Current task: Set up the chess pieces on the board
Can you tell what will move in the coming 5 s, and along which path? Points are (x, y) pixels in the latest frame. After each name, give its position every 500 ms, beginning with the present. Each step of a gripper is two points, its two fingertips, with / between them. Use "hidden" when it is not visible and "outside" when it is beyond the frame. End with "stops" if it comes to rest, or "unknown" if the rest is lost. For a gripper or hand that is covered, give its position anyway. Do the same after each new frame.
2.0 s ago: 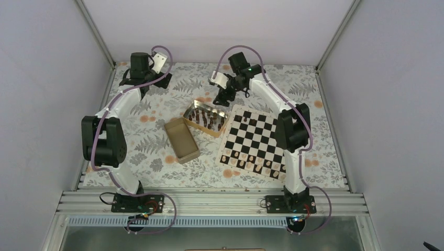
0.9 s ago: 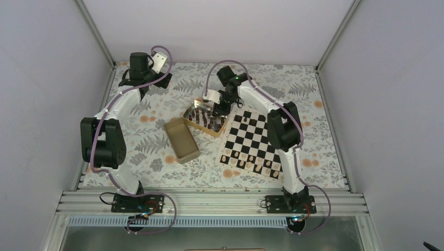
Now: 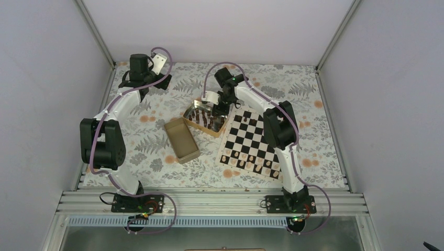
dark brown chess piece: (215, 123) (215, 123) (215, 122) (216, 105) (244, 100) (260, 111) (268, 116) stops
robot's right gripper: (213, 116)/(214, 111) (213, 117)/(214, 113) (214, 117)/(214, 114) (215, 103)/(216, 101) (248, 97)/(249, 94) (259, 109)/(261, 107) (267, 114)/(269, 112) (270, 117)/(272, 115) (269, 116)/(271, 114) (268, 117)/(271, 115) (267, 118)/(273, 113)

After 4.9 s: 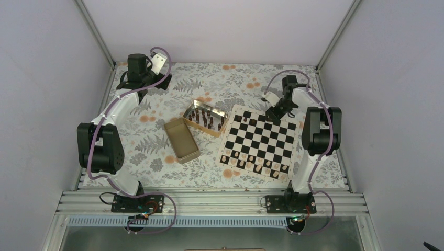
dark brown chess piece: (212, 121) (212, 121) (212, 121) (212, 121) (212, 121) (213, 118) (214, 112) (228, 111) (251, 112) (261, 114) (262, 115)
robot's right gripper: (267, 120)/(273, 114) (253, 100)/(259, 92) (216, 109)/(219, 100) (210, 119)/(212, 112) (210, 122)/(212, 115) (210, 123)/(211, 119) (211, 119)/(212, 117) (237, 97)/(238, 95) (258, 111)/(259, 109) (263, 113)/(264, 112) (262, 116)/(263, 114)

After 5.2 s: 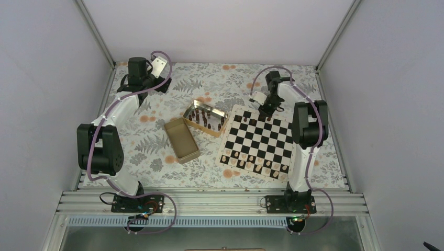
robot's right gripper: (262, 116)/(263, 115) (262, 116)/(263, 114) (261, 118)/(264, 114) (260, 109)/(264, 103) (220, 94)/(223, 87) (203, 110)/(204, 104) (202, 114)/(203, 109) (202, 115)/(203, 111) (205, 122)/(206, 118) (204, 117)/(205, 112) (208, 121)/(209, 117)

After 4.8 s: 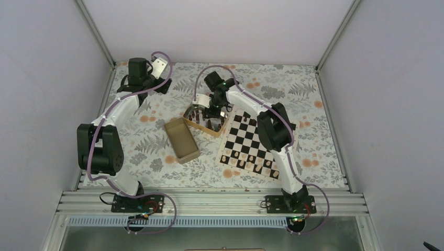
dark brown chess piece: (209, 123) (209, 123) (210, 123) (210, 123) (210, 123) (210, 120) (220, 105) (246, 99) (251, 107) (254, 112) (254, 114)
robot's right gripper: (206, 118)/(207, 113) (209, 122)/(210, 118) (209, 123)/(210, 118) (208, 122)/(209, 117) (208, 124)/(209, 119) (209, 123)/(209, 120) (219, 101)/(220, 99) (246, 100)/(247, 98) (253, 108)/(254, 106) (255, 111)/(256, 110) (255, 114)/(256, 112)

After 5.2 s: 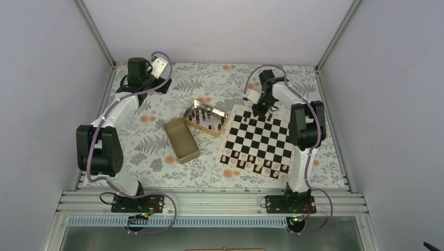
dark brown chess piece: (198, 119) (198, 119) (198, 119) (198, 119) (198, 119) (198, 119) (198, 119) (198, 119) (198, 119) (204, 112) (239, 97)
robot's right gripper: (255, 114)/(256, 112) (254, 116)/(256, 114) (254, 116)/(256, 113) (253, 115)/(257, 109) (220, 92)/(223, 84) (200, 112)/(201, 106) (198, 116)/(199, 109) (198, 118)/(199, 111) (197, 118)/(198, 115) (198, 114)/(199, 113) (239, 92)/(240, 91)

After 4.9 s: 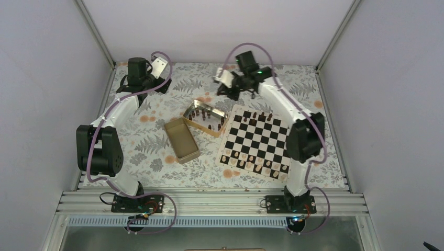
dark brown chess piece: (219, 94) (270, 109) (280, 123) (282, 123) (284, 123) (285, 123) (285, 123) (284, 123) hidden hidden hidden
robot's right gripper: (219, 92)/(220, 91) (273, 110)/(274, 109) (279, 120)/(280, 119) (282, 121)/(283, 120) (286, 121)/(287, 120) (285, 122)/(286, 121) (282, 124)/(288, 121) (267, 96)/(274, 89) (214, 97)/(217, 90) (215, 114)/(217, 109) (221, 119)/(223, 113)

